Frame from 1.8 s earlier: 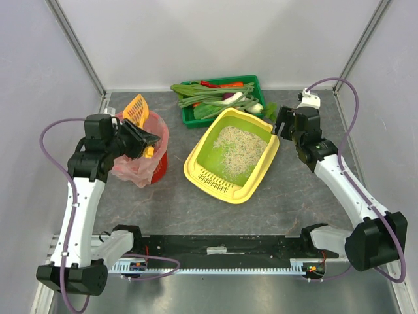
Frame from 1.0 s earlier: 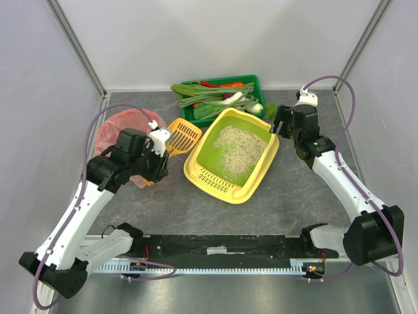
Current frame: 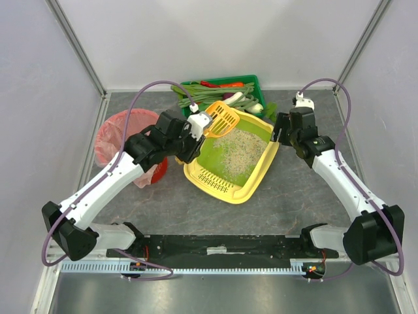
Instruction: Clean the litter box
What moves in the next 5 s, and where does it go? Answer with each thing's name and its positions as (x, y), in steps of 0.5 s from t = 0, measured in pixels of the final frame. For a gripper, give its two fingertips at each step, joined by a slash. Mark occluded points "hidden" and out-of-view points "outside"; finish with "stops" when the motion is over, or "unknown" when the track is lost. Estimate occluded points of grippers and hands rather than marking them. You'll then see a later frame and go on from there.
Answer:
orange slotted litter scoop: (212, 127) (210, 129) (210, 130) (210, 131) (210, 135) (212, 132) (218, 134) (221, 144) (225, 151) (227, 157) (227, 161)
robot's left gripper: (194, 149)/(199, 153) (192, 151)/(197, 155) (192, 152)/(198, 156) (192, 154)/(197, 158) (193, 157)/(198, 161) (197, 155)/(202, 159) (203, 157)/(209, 159) (203, 170)/(209, 172) (208, 170)/(214, 172) (212, 176)/(218, 178) (214, 178)/(219, 179)
robot's right gripper: (274, 133)/(291, 136) (267, 138)/(282, 140) (267, 139)/(274, 140) (262, 134)/(268, 134) (255, 131)/(261, 131) (253, 122)/(269, 121) (269, 111)/(287, 113) (277, 118)/(296, 120) (280, 121)/(300, 124) (282, 125)/(301, 128) (283, 126)/(303, 129)

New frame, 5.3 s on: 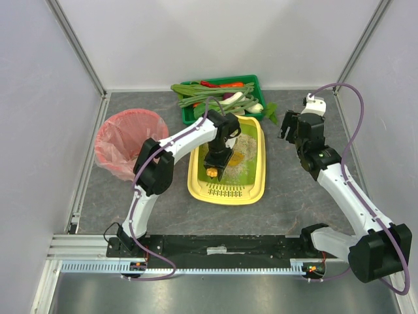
orange slotted litter scoop: (229, 160) (227, 158) (227, 156) (227, 155) (224, 155) (224, 152) (225, 150) (223, 154) (219, 162) (215, 170) (211, 167)
yellow and green litter box: (227, 160) (227, 160) (227, 160) (227, 160) (226, 160) (223, 160) (219, 162) (214, 166) stops
robot's left gripper: (214, 178)/(219, 180) (210, 175)/(216, 177) (211, 173)/(216, 175) (212, 168)/(217, 171) (207, 172)/(212, 175) (208, 167)/(213, 170) (208, 167)/(213, 170) (207, 170)/(212, 173) (198, 184)/(203, 187) (197, 188)/(201, 192) (195, 187)/(200, 190)
robot's right gripper: (284, 126)/(303, 129) (283, 126)/(303, 130) (282, 125)/(302, 129) (281, 121)/(300, 125) (280, 120)/(299, 124) (280, 120)/(299, 124) (279, 120)/(298, 124) stops

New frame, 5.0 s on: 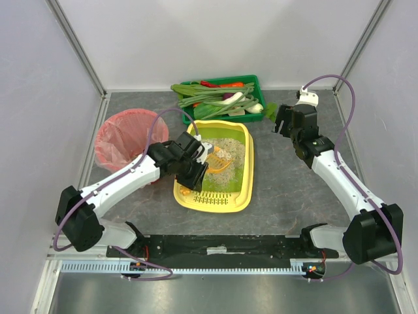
orange slotted litter scoop: (212, 167) (210, 168) (211, 170) (210, 170) (210, 172) (207, 169) (212, 169) (214, 159) (217, 138) (192, 123) (167, 119)
robot's left gripper: (195, 187)/(200, 190) (193, 189)/(198, 192) (193, 190)/(198, 193) (193, 191)/(198, 193) (193, 193)/(198, 195) (190, 190)/(195, 192) (193, 192)/(198, 194) (196, 182)/(201, 185) (206, 163)/(212, 166) (188, 155)/(194, 155) (175, 142)/(180, 140)

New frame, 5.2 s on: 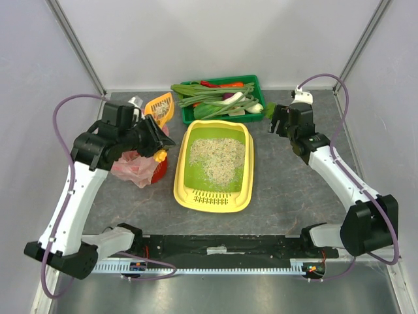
orange slotted litter scoop: (159, 120) (149, 121) (144, 128) (144, 140) (141, 135) (138, 132) (140, 129) (153, 123) (184, 117) (220, 134) (218, 155)
robot's left gripper: (169, 147)/(174, 143) (163, 142)/(167, 137) (161, 145)/(162, 139) (162, 151)/(160, 145) (160, 142)/(156, 136) (159, 140)/(155, 134) (156, 138)/(153, 132) (156, 135)/(158, 130) (185, 143)/(191, 142) (206, 155)/(213, 157) (201, 176)/(207, 178)

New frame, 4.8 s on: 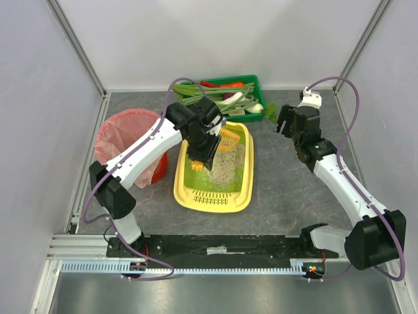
orange slotted litter scoop: (221, 144) (216, 167) (217, 161) (218, 158) (220, 154) (223, 151) (226, 148) (228, 147) (225, 145) (222, 146) (222, 151)
yellow and green litter box: (214, 166) (214, 166) (214, 166) (214, 166) (214, 165) (217, 160) (219, 156) stops
robot's left gripper: (204, 167)/(210, 169) (199, 184)/(205, 186) (201, 178)/(207, 180) (204, 172)/(210, 174) (206, 169)/(212, 171) (210, 168)/(215, 169) (214, 164)/(219, 166) (215, 163)/(220, 165) (215, 157)/(219, 160) (206, 164)/(211, 166) (207, 172)/(212, 174)

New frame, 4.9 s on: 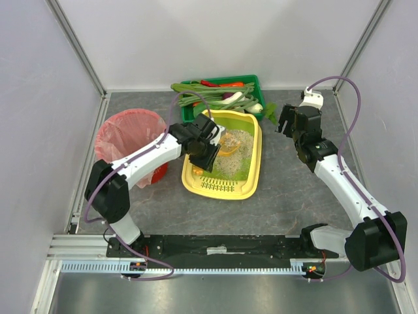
orange slotted litter scoop: (221, 150) (224, 155) (222, 156) (220, 157) (219, 157) (219, 155) (224, 156) (224, 158) (225, 159) (226, 159) (220, 154)
robot's left gripper: (206, 169)/(211, 171) (208, 174)/(213, 177) (206, 175)/(211, 178) (206, 175)/(211, 177) (203, 177)/(208, 179) (202, 175)/(207, 178) (205, 172)/(211, 175) (204, 176)/(210, 179) (206, 177)/(212, 180) (207, 176)/(212, 179) (202, 172)/(208, 175)

